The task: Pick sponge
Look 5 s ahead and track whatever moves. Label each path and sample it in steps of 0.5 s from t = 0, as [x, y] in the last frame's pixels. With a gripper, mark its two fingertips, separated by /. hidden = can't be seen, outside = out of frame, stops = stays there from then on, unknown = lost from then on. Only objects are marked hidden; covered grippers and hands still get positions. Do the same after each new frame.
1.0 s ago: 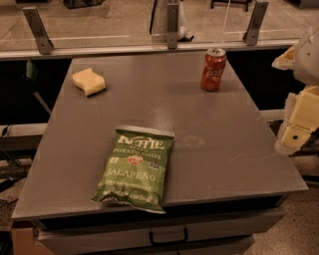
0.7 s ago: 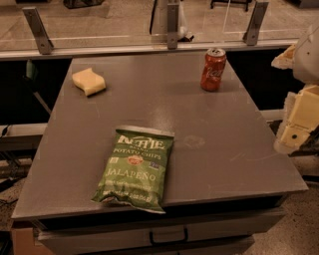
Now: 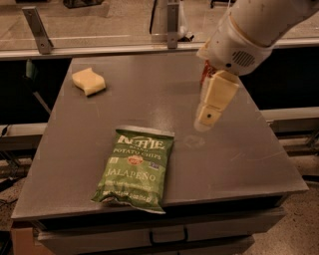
yellow sponge: [89, 82] [89, 82] [89, 82] [89, 82] [89, 82] [89, 82] [89, 82] [90, 81] [93, 80] [94, 68] [101, 60]
robot gripper: [200, 127]/[198, 54] [163, 110]/[165, 41] [140, 111]/[146, 47] [105, 109]/[117, 52] [70, 102]/[86, 54] [65, 103]/[82, 63] [71, 106]/[91, 71] [79, 100]/[97, 73] [92, 91]/[101, 77] [95, 79]/[104, 65] [105, 74]/[113, 57]

